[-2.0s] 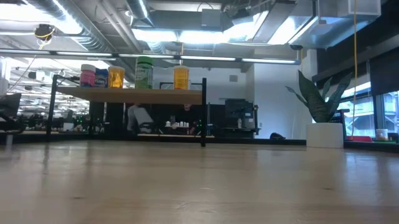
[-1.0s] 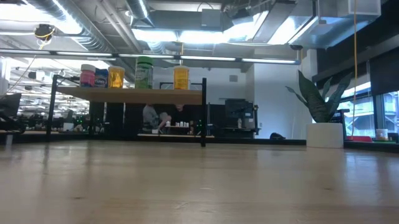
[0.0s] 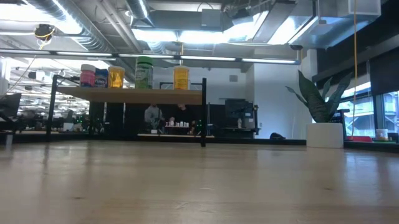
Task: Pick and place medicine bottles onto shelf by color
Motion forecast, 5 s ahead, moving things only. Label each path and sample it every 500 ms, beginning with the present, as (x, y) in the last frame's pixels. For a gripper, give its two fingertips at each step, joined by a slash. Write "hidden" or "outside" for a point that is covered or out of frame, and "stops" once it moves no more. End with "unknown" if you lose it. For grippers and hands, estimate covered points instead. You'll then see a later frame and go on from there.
robot's right gripper: outside outside outside outside outside outside outside outside (321, 17)/(313, 45) outside outside

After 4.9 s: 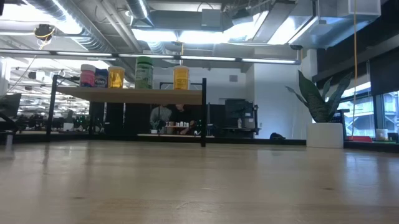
small white bottle with red label: hidden (201, 27) (201, 51) (200, 69) (198, 79) (196, 82) (176, 85) (170, 86) stops
robot's left gripper: outside outside outside outside outside outside outside outside outside outside (132, 20)/(135, 14)
robot's right gripper: outside (195, 10)/(200, 16) (197, 46)/(202, 49) (195, 66)/(200, 68) (196, 74)/(200, 76) (195, 74)/(200, 77) (195, 74)/(200, 77) (196, 75)/(200, 76) (195, 62)/(197, 64) (191, 56)/(190, 58) (195, 55)/(194, 58)

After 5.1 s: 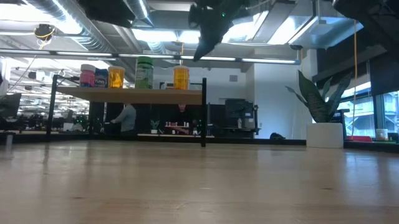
robot's left gripper: (134, 23)/(137, 17) (135, 25)/(138, 19) (135, 25)/(138, 19) (135, 25)/(138, 19) (135, 26)/(138, 20) (148, 46)/(155, 43) (165, 63)/(176, 63) (171, 74)/(184, 74) (174, 76)/(186, 75) stops
robot's right gripper: (195, 58)/(194, 60) (193, 69)/(193, 72) (191, 74)/(190, 77) (191, 75)/(190, 78) (195, 69)/(194, 71) (204, 40)/(201, 44) (221, 28)/(216, 33) stops

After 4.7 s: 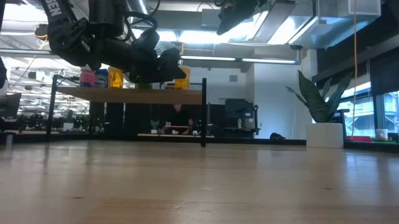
amber pill bottle with white cap: (182, 78) (183, 78) (183, 78) (183, 78) (187, 78) (190, 78) stops
robot's left gripper: (173, 77)/(185, 75) (175, 77)/(187, 75) (176, 77)/(188, 75) (176, 77)/(188, 75) (177, 76)/(189, 73) (182, 76)/(194, 75) (182, 77)/(194, 76) (182, 75)/(194, 77) (184, 80)/(195, 78) stops

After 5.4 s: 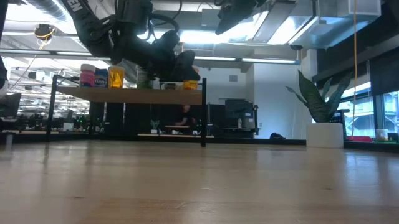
amber pill bottle with white cap: (191, 78) (189, 74) (181, 74) (145, 87) (109, 100) (97, 114) (90, 128) stops
robot's left gripper: (188, 79)/(200, 78) (190, 77)/(198, 77) (186, 68)/(193, 68) (153, 72)/(159, 69) (116, 100)/(120, 99) (102, 119)/(106, 118) (97, 127)/(100, 128) (95, 128)/(98, 130) stops

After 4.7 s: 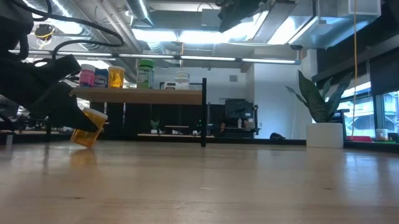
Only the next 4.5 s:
robot's left gripper: (94, 128)/(98, 130) (93, 128)/(97, 131) (94, 111)/(96, 112) (119, 65)/(118, 63) (126, 53)/(128, 49) (128, 55)/(131, 53) (126, 57)/(130, 56) stops
robot's right gripper: (227, 24)/(220, 31) (227, 24)/(220, 31) (226, 23)/(219, 30) (226, 23)/(218, 30) (222, 22)/(215, 28) (202, 36)/(198, 39) (190, 57)/(189, 57) (189, 57)/(188, 57) (187, 59)/(187, 59) (184, 65)/(184, 65)

